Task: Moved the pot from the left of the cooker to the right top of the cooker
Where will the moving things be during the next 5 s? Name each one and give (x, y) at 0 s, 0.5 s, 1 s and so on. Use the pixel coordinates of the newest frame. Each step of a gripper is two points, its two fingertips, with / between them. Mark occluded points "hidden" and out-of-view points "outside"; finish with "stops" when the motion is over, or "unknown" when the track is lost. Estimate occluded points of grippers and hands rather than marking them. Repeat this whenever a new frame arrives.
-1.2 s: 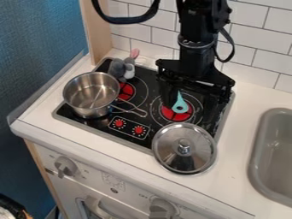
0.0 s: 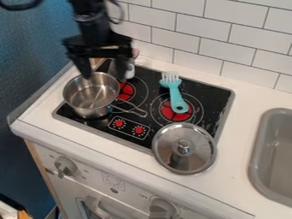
silver pot with wire handle: (93, 96) (93, 96) (93, 96) (93, 95) (97, 94) (102, 87) (144, 78) (188, 72) (202, 81) (216, 89) (230, 97)
black robot gripper: (87, 78)/(121, 80) (54, 83)/(89, 81) (47, 98)/(80, 95) (59, 107)/(82, 103) (68, 106)/(78, 104) (71, 96)/(78, 94) (110, 86)/(117, 85) (153, 80)/(159, 80) (167, 85)/(174, 85) (182, 90)/(189, 90) (196, 95)/(203, 96)

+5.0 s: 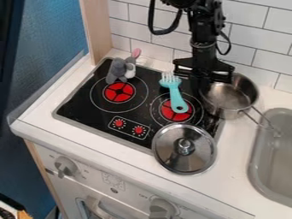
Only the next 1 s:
silver pot with wire handle: (230, 97) (225, 96) (219, 94)
black robot gripper: (196, 95)/(203, 96) (186, 91)/(201, 93) (176, 87)/(199, 90)

